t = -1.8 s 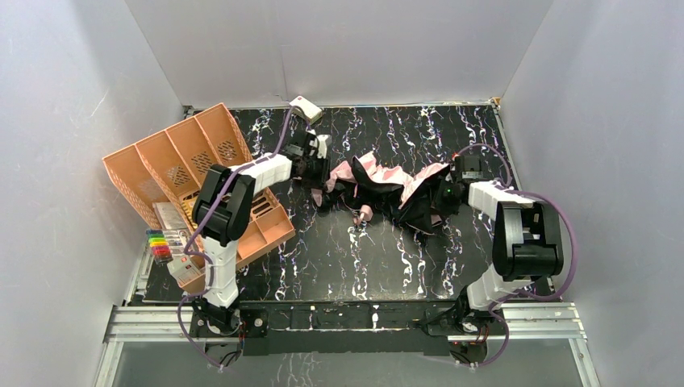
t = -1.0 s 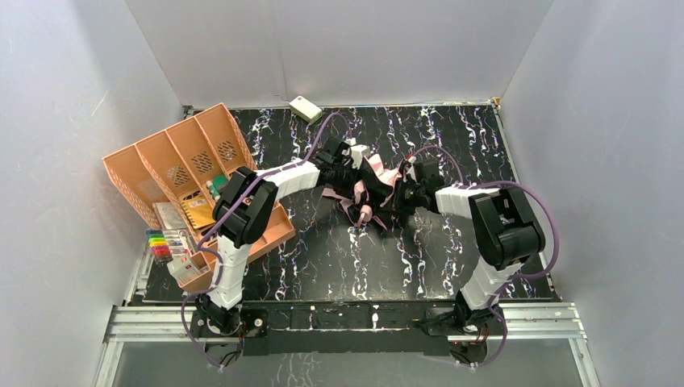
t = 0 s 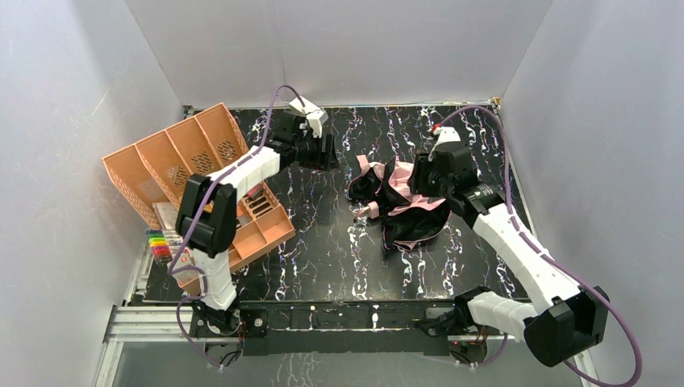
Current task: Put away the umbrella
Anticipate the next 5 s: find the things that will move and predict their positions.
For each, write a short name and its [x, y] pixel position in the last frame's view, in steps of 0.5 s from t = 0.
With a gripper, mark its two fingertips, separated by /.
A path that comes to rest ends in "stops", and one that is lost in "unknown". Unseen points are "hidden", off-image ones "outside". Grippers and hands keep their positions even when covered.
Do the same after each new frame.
pink and black folding umbrella: [401, 203] [401, 203] [402, 203] [401, 200] [388, 189] stops
robot's left gripper: [326, 165]/[340, 168] [341, 210]/[353, 213] [354, 213]/[364, 216] [356, 197]/[367, 199] [339, 179]/[350, 180] [331, 181]/[346, 187] [388, 221]/[402, 235] [398, 228]/[412, 242] [404, 233]/[413, 243] [405, 230]/[405, 230] [412, 207]/[412, 207]
robot's right gripper: [409, 180]/[423, 181] [442, 180]/[456, 184] [428, 193]/[441, 197] [416, 200]/[426, 205] [409, 191]/[420, 197] [423, 200]/[438, 207] [414, 208]/[427, 215] [412, 208]/[424, 215] [412, 208]/[424, 215] [413, 208]/[425, 216] [418, 203]/[432, 210]

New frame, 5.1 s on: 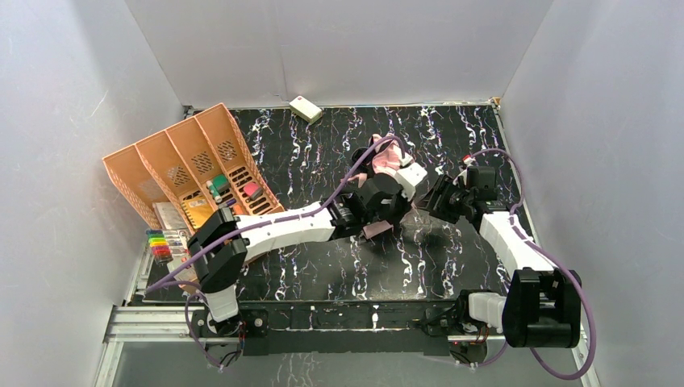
pink and black folding umbrella: [385, 187] [385, 190] [383, 183] [382, 177] [388, 191] [393, 206] [398, 218] [398, 217] [398, 214] [398, 203] [398, 202]
robot's left gripper: [412, 208]/[412, 208] [409, 165]/[409, 165] [379, 125]/[379, 125] [373, 145]/[373, 145] [377, 168]/[378, 168] [391, 189]/[392, 189] [391, 193]/[392, 193] [381, 182]/[388, 187] [336, 156]/[355, 164] [367, 220]/[391, 243] [368, 226]/[389, 243]
robot's right gripper: [418, 203]/[431, 211] [417, 205]/[432, 212] [410, 204]/[424, 210] [408, 205]/[422, 211] [410, 198]/[425, 203] [421, 170]/[438, 177] [407, 174]/[414, 177] [408, 189]/[409, 189] [412, 186]/[412, 186] [412, 178]/[412, 178] [412, 178]/[412, 178]

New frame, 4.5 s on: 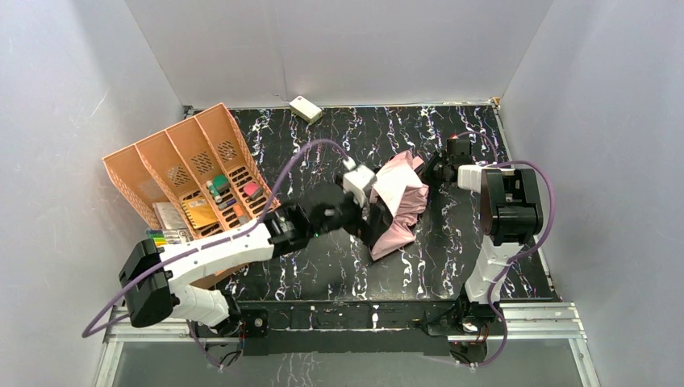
robot's left gripper: [364, 203]/[387, 224] [365, 226]/[389, 247] [381, 226]/[391, 234] [394, 219]/[394, 219] [405, 181]/[405, 181] [406, 148]/[407, 148] [401, 153]/[402, 153] [353, 147]/[377, 157] [358, 216]/[385, 231] [373, 221]/[390, 230] [400, 202]/[400, 202]

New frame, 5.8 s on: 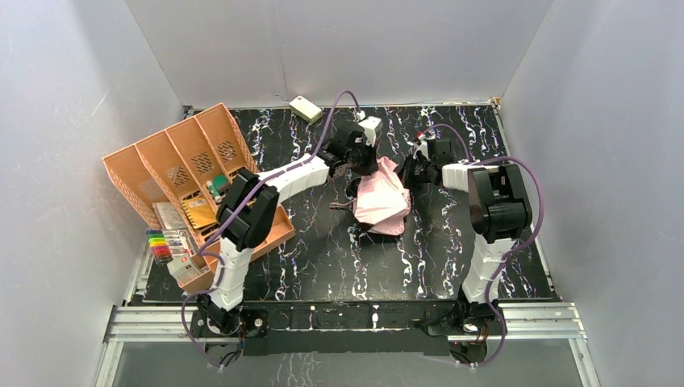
robot's left gripper: [379, 167]/[379, 167] [381, 178]/[381, 178] [382, 180]/[382, 180] [369, 171]/[378, 174] [336, 158]/[358, 166] [348, 206]/[371, 220] [355, 194]/[372, 205] [364, 201]/[369, 204] [381, 193]/[381, 193] [386, 206]/[387, 208] [358, 210]/[378, 228]
robot's right gripper: [389, 185]/[389, 185] [408, 164]/[412, 165] [379, 183]/[379, 183] [383, 184]/[383, 184] stops

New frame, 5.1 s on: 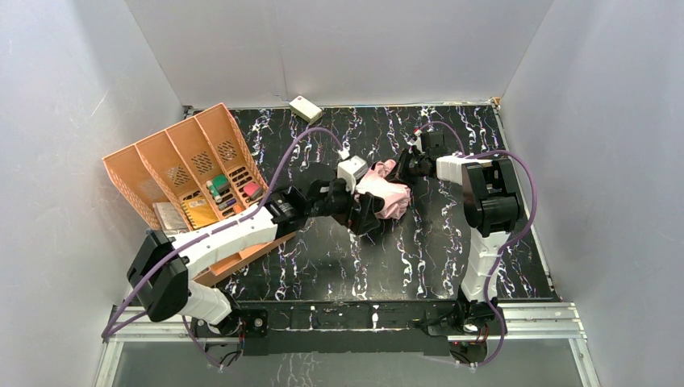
pink and black folding umbrella: [384, 192] [384, 193] [384, 193] [383, 194] [379, 204] stops
robot's left gripper: [360, 206]/[380, 224] [362, 210]/[382, 231] [378, 207]/[386, 216] [389, 221]/[389, 221] [372, 254]/[372, 254] [371, 264]/[372, 266] [360, 268]/[373, 286] [349, 250]/[365, 269] [342, 193]/[362, 203] [366, 153]/[388, 160] [371, 153]/[388, 157]
robot's right gripper: [385, 181]/[385, 181] [385, 181]/[385, 181] [385, 181]/[385, 181] [385, 181]/[385, 181] [385, 181]/[385, 181] [387, 177]/[387, 178] [393, 162]/[397, 163] [394, 184]/[399, 185] [368, 228]/[369, 228] [372, 241]/[373, 241] [372, 241]/[372, 241]

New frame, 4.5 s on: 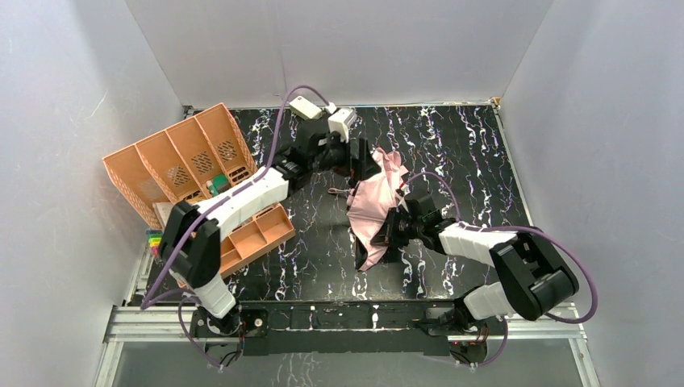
robot's left gripper: [358, 161]/[380, 169] [367, 155]/[387, 160] [378, 155]/[384, 156] [381, 159]/[381, 159] [383, 197]/[384, 198] [372, 254]/[374, 256] [363, 268]/[374, 279] [370, 285]/[374, 291] [368, 281]/[376, 293] [351, 214]/[368, 224] [361, 166]/[383, 172]
robot's right gripper: [372, 240]/[372, 240] [372, 241]/[372, 241] [372, 241]/[372, 241] [370, 228]/[373, 229] [403, 205]/[407, 205] [383, 189]/[386, 189] [367, 211]/[369, 211] [362, 230]/[364, 231] [372, 246]/[374, 247] stops

